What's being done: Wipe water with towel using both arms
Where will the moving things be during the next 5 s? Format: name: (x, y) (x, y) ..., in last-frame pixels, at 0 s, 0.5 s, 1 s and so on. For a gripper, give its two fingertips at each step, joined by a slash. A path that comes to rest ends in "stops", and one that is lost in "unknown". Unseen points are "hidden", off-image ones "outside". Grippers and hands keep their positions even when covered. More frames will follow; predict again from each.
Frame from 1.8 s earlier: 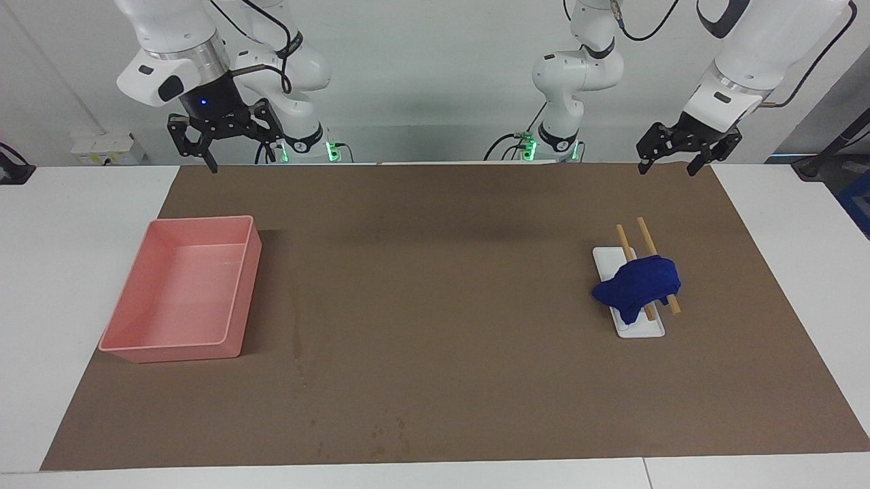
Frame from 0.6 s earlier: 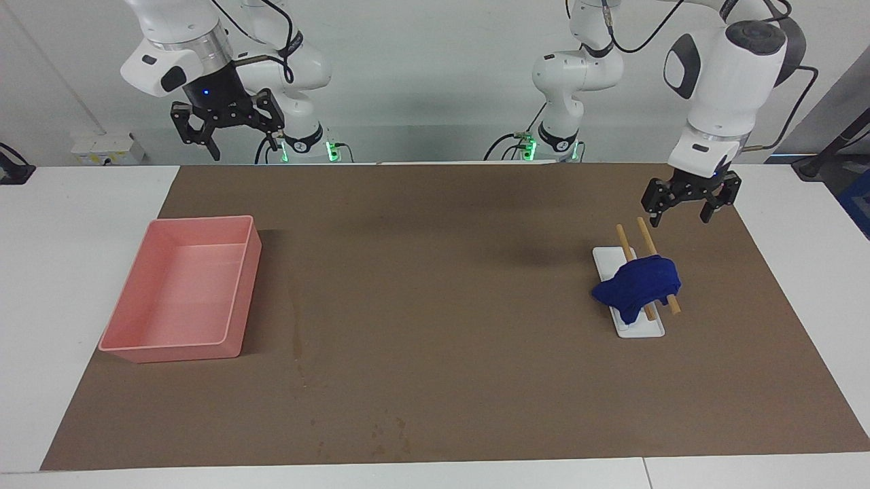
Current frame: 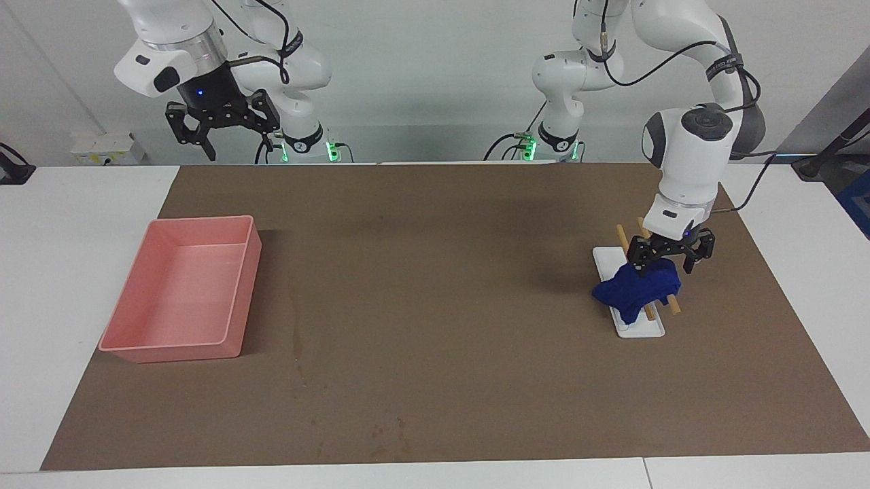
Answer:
blue towel: (638, 287) (638, 287) (636, 288) (637, 289) (639, 289) (607, 276) (539, 251) (486, 228) (465, 213) (454, 206) (449, 206)
robot's left gripper: (644, 276)/(687, 271) (643, 280)/(686, 275) (651, 282)/(678, 279) (663, 282)/(676, 281) (669, 279)/(677, 277) (629, 264)/(634, 261) (553, 242)/(553, 237) (503, 213)/(502, 207) (482, 195)/(481, 190) (461, 182)/(460, 177) (459, 183)/(458, 178)
robot's right gripper: (215, 155)/(269, 146) (215, 151)/(269, 143) (223, 161)/(275, 152) (263, 171)/(310, 165) (308, 177)/(346, 176) (357, 173)/(378, 186) (390, 170)/(401, 190) (430, 171)/(441, 190) (440, 181)/(450, 200) (439, 189)/(447, 206) (433, 191)/(440, 210)

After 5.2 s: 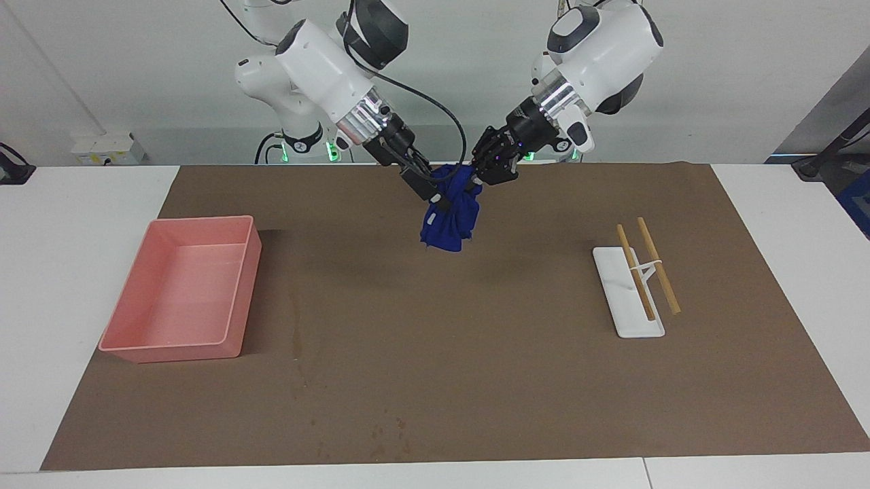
blue towel: (451, 209) (443, 211) (440, 213) (424, 217) (387, 224) (348, 252) (309, 294) (293, 318) (296, 328) (301, 339) (301, 337)
robot's left gripper: (463, 189)/(461, 183) (456, 191)/(454, 186) (454, 191)/(453, 186) (477, 204)/(470, 185) (524, 217)/(532, 199) (563, 211)/(594, 198) (613, 197)/(655, 194) (633, 192)/(679, 193) (634, 193)/(680, 193) (634, 176)/(682, 178) (633, 178)/(680, 180)
robot's right gripper: (440, 190)/(446, 208) (449, 193)/(454, 208) (449, 203)/(453, 208) (450, 202)/(454, 206) (379, 213)/(388, 214) (319, 241)/(330, 236) (285, 293)/(295, 287) (275, 315)/(285, 309) (281, 338)/(291, 331) (283, 354)/(293, 347) (289, 346)/(298, 341)

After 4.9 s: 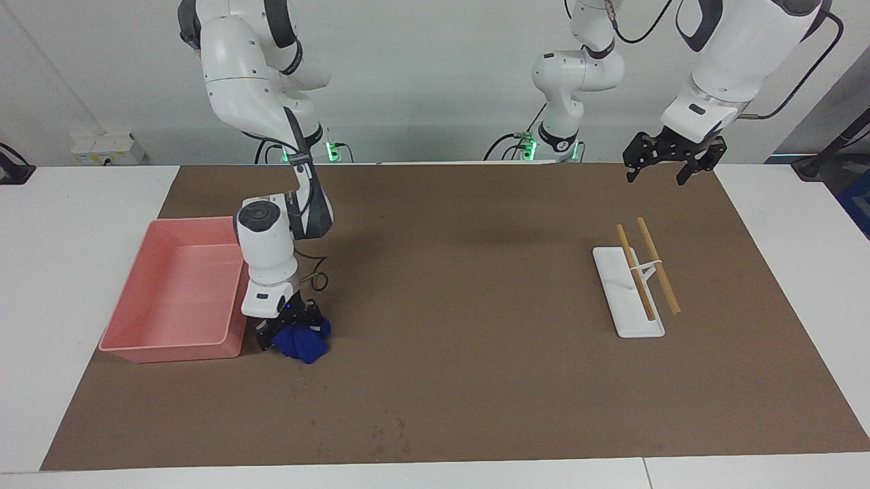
blue towel: (300, 338) (305, 331) (310, 315) (310, 304) (307, 278) (308, 279) (299, 288) (297, 297) (312, 301) (312, 313) (304, 330)
robot's right gripper: (288, 348)/(298, 343) (294, 337)/(302, 333) (301, 314)/(308, 311) (301, 292)/(307, 290) (300, 276)/(307, 274) (298, 280)/(304, 277) (282, 296)/(287, 293) (277, 305)/(282, 302) (301, 305)/(307, 302) (299, 326)/(305, 323) (288, 336)/(294, 334)

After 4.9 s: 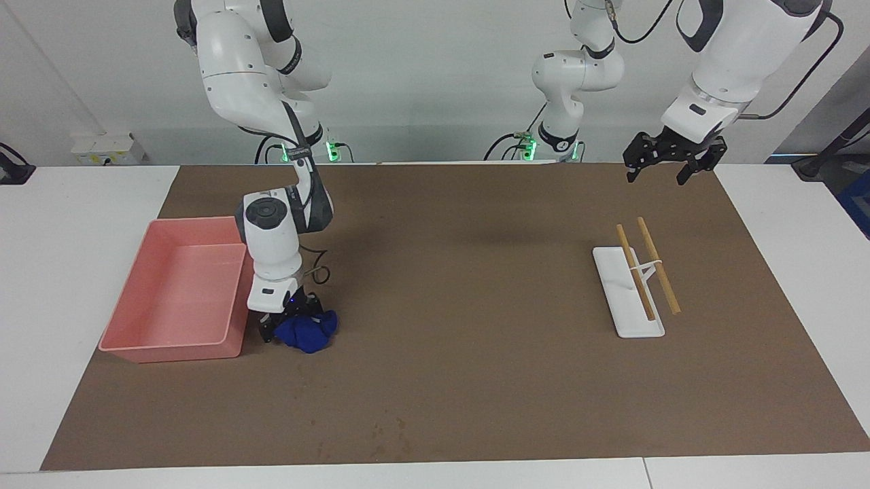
blue towel: (304, 330) (300, 328) (276, 286) (226, 254) (194, 256) (194, 269) (198, 278) (194, 288) stops
robot's right gripper: (291, 337)/(296, 334) (283, 321)/(290, 318) (256, 273)/(263, 270) (196, 244)/(203, 241) (183, 257)/(190, 254) (181, 271)/(187, 268) (165, 275)/(198, 259) (172, 246)/(218, 224) (198, 192)/(249, 174) (205, 180)/(257, 167) (209, 181)/(261, 168)

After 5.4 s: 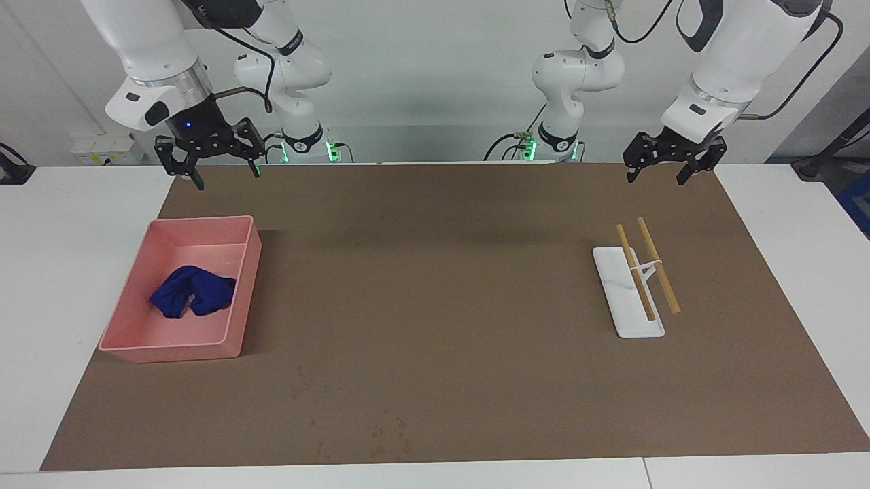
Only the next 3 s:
robot's right gripper: (206, 192)/(257, 182) (207, 193)/(257, 184) (202, 193)/(253, 185) (204, 191)/(255, 183) (204, 189)/(255, 183) (204, 189)/(255, 182) (189, 188)/(241, 183)

